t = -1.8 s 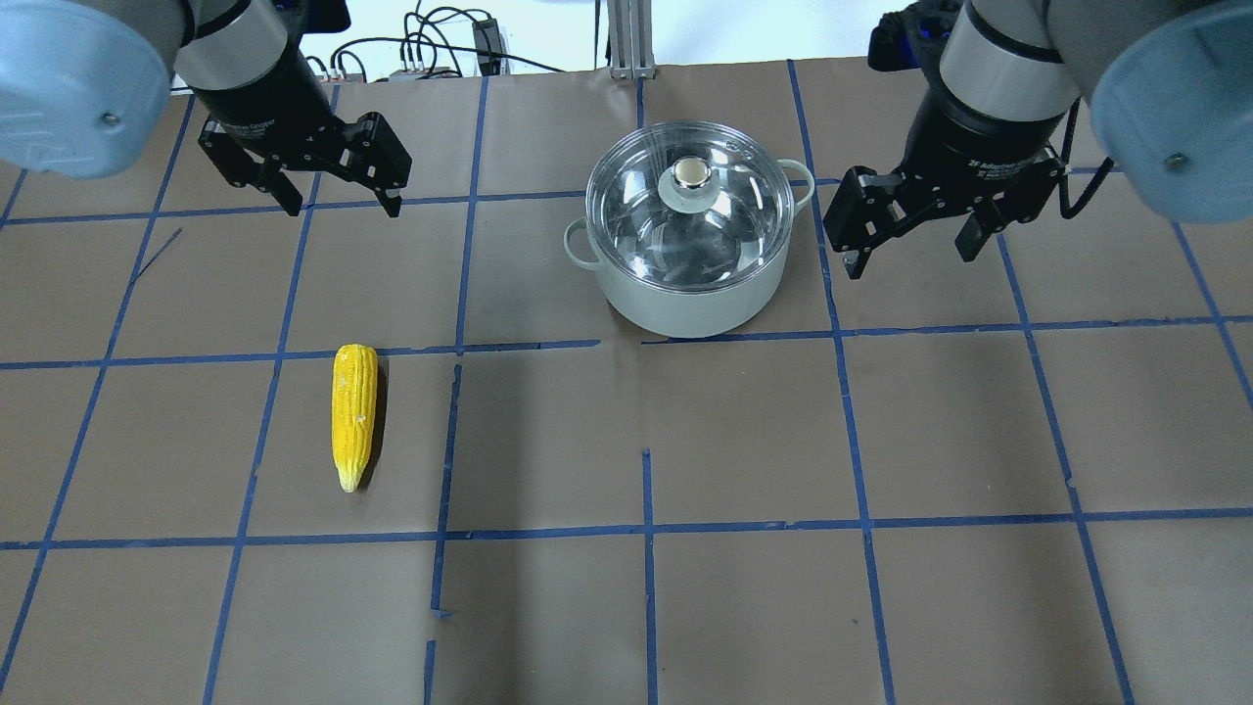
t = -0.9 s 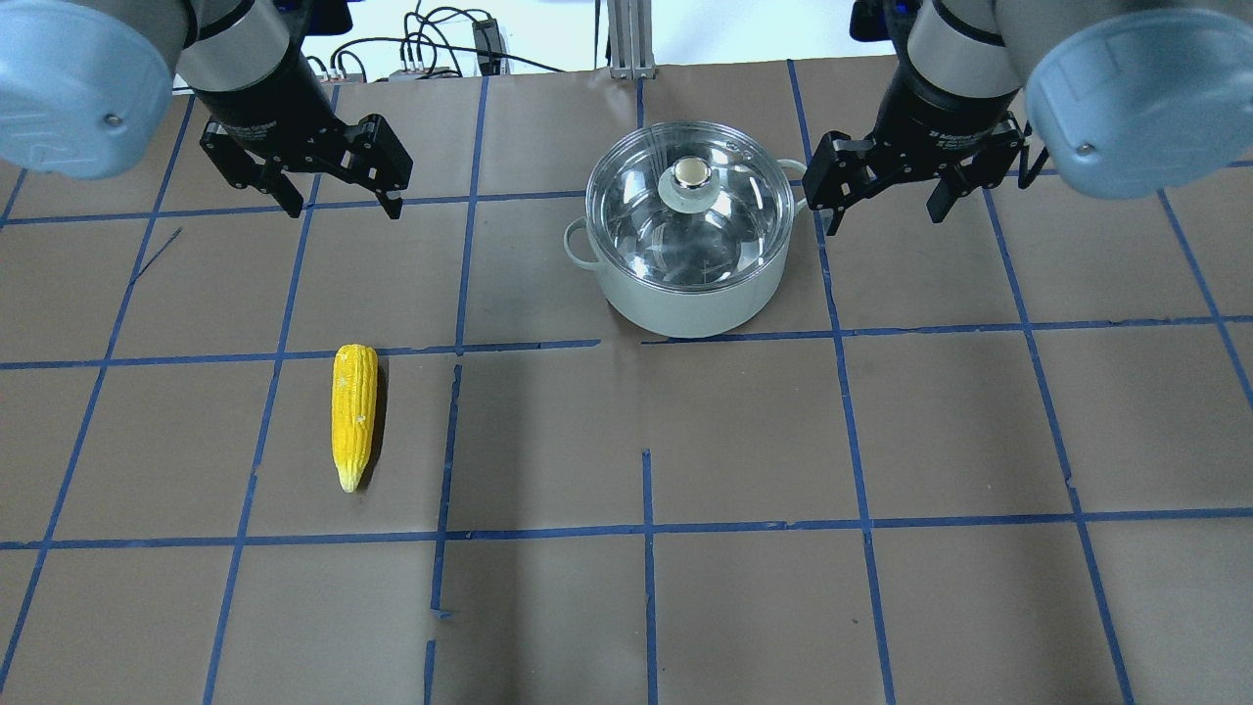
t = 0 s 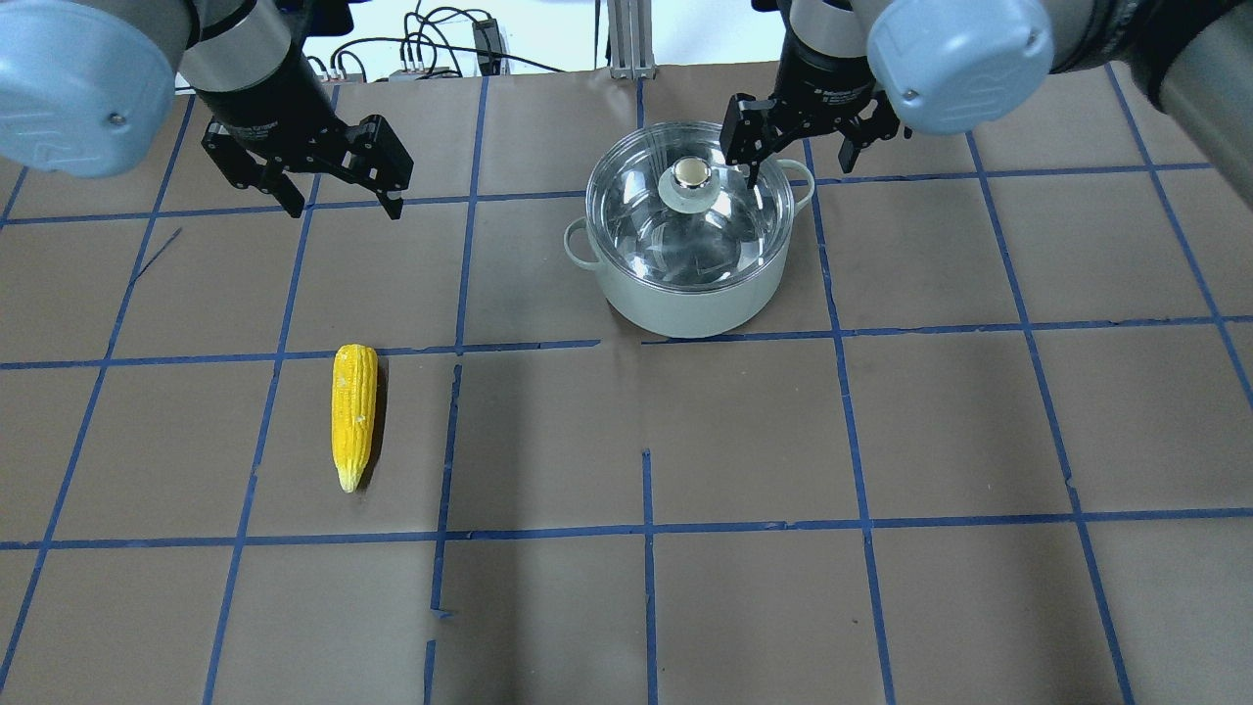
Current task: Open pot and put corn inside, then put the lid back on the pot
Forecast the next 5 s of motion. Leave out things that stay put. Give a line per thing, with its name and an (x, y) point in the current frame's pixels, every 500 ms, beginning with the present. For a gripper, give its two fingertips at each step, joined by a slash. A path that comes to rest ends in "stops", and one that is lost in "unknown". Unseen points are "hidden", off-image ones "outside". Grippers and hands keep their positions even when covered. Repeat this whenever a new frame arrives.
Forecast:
glass pot lid: (689, 206) (689, 206) (689, 206) (689, 206) (689, 206) (689, 206) (689, 206) (691, 206) (695, 206) (701, 203) (736, 161)
robot's left gripper: (303, 210)/(394, 211) (304, 210)/(394, 211) (304, 210)/(395, 211) (306, 218)/(395, 219) (290, 264)/(376, 269) (285, 311)/(367, 318) (269, 347)/(346, 351) (276, 351)/(353, 349) (286, 364)/(361, 357) (298, 371)/(371, 362) (309, 378)/(378, 369)
robot's right gripper: (751, 183)/(838, 170) (698, 180)/(781, 168) (672, 182)/(750, 170) (658, 171)/(733, 160) (655, 168)/(728, 157) (656, 177)/(730, 165) (653, 193)/(724, 180) (656, 196)/(722, 183) (670, 197)/(711, 189) (679, 187)/(720, 180) (716, 134)/(761, 127)

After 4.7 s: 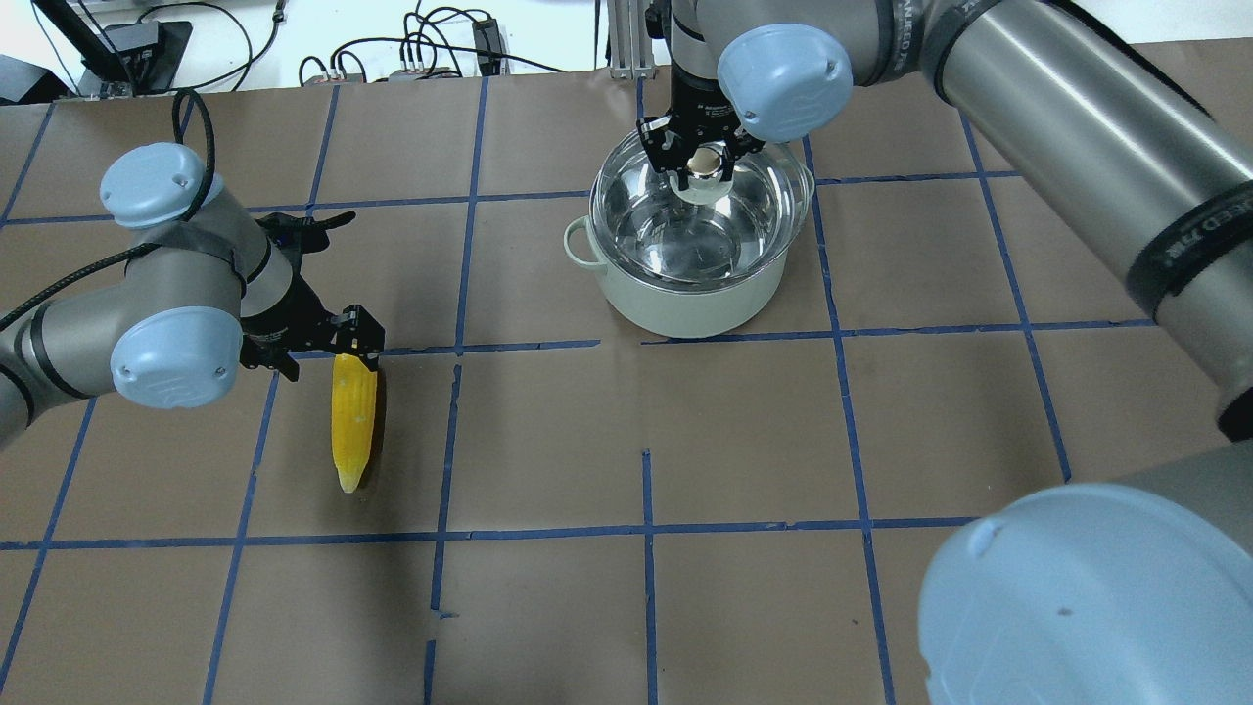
glass pot lid: (703, 202) (763, 143) (862, 119) (931, 210) (950, 241) (951, 262) (952, 269) stops
yellow corn cob: (354, 415) (354, 415) (354, 415) (354, 415) (354, 408) (349, 358) (451, 288) (566, 216) (628, 192) (655, 197) (670, 207)
robot's left gripper: (302, 376)/(374, 366) (311, 378)/(379, 369) (320, 381)/(387, 372) (331, 383)/(385, 375) (342, 368)/(367, 364) (338, 319)/(356, 315) (414, 216)/(433, 211) (566, 157)/(584, 149) (609, 160)/(626, 153) (639, 162)/(656, 155) (637, 162)/(668, 149)
robot's right gripper: (690, 173)/(732, 166) (747, 114)/(794, 106) (872, 104)/(924, 93) (918, 191)/(972, 181) (933, 221)/(988, 213) (934, 242)/(990, 235) (937, 254)/(993, 245) stops

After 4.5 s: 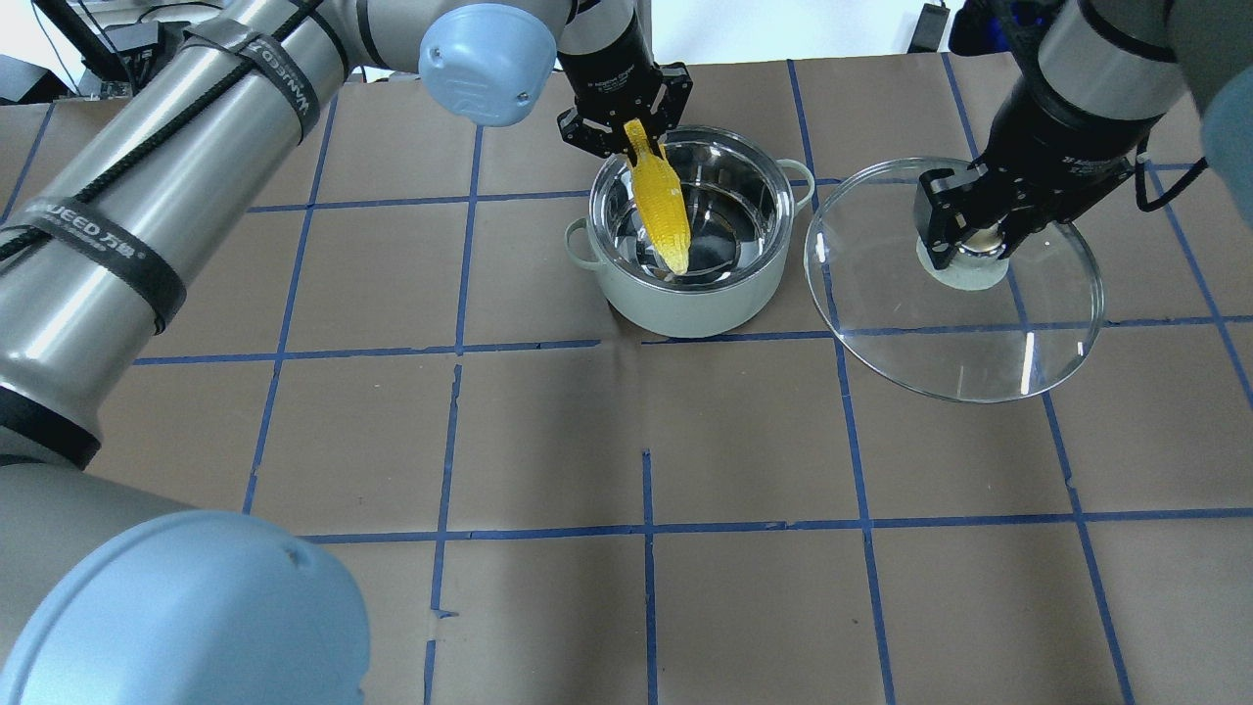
glass pot lid: (953, 280) (949, 278) (944, 275) (905, 263) (825, 236) (752, 207) (718, 201) (702, 203) (693, 207) stops
yellow corn cob: (658, 198) (671, 208) (684, 218) (695, 223) stops
robot's left gripper: (640, 162)/(657, 154) (635, 163)/(670, 148) (608, 159)/(682, 130) (476, 140)/(558, 125) (341, 208)/(428, 203) (316, 230)/(402, 225) (312, 222)/(398, 218) (288, 227)/(379, 217) stops
robot's right gripper: (933, 262)/(988, 253) (933, 261)/(988, 253) (929, 261)/(984, 253) (898, 249)/(952, 241) (788, 220)/(837, 210) (713, 183)/(758, 177) (686, 192)/(728, 187) (675, 193)/(716, 189) (670, 189)/(711, 184) stops

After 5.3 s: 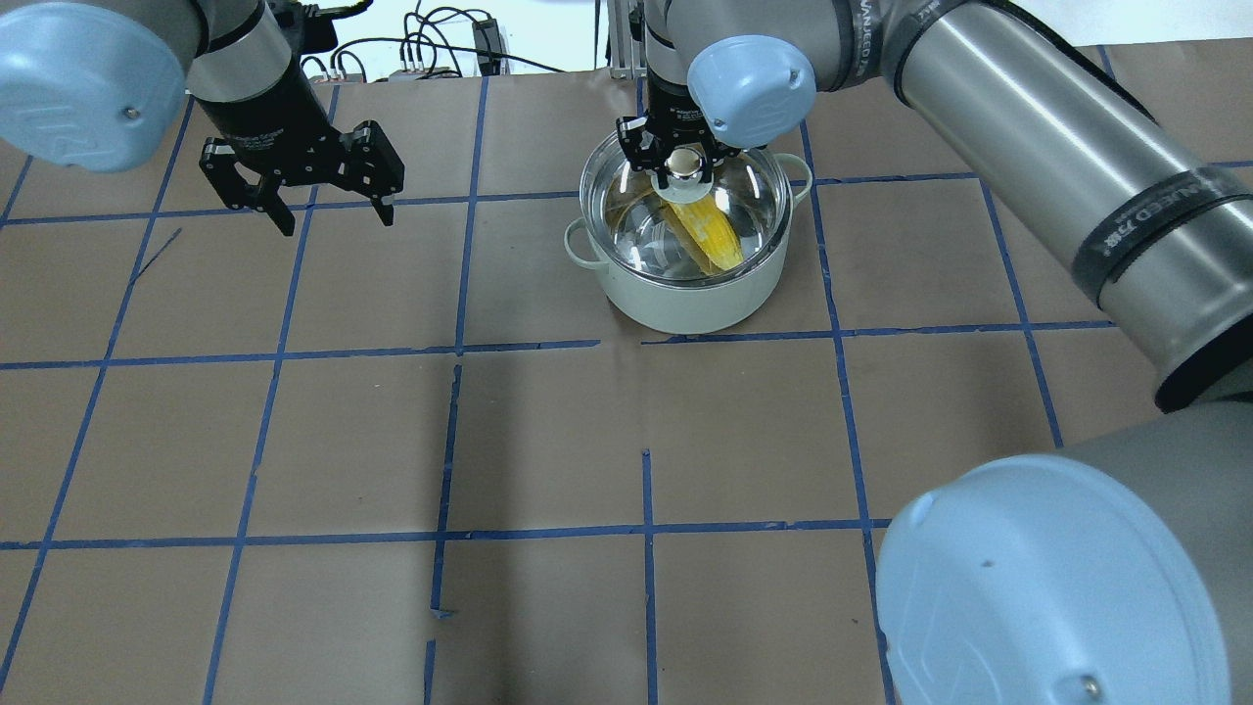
robot's left gripper: (294, 228)/(385, 218) (291, 234)/(386, 224) (296, 244)/(392, 234) (313, 248)/(407, 236) (312, 247)/(406, 234) (312, 249)/(405, 238) (311, 248)/(404, 236) (306, 245)/(400, 234) (306, 244)/(400, 233) stops
robot's right gripper: (663, 185)/(703, 180) (657, 185)/(716, 177) (656, 178)/(731, 169) (647, 164)/(723, 156) (644, 148)/(721, 142) (643, 139)/(714, 134) (686, 124)/(757, 117) (752, 110)/(828, 101) (777, 149)/(858, 139) (790, 175)/(875, 164) (798, 205)/(886, 194)

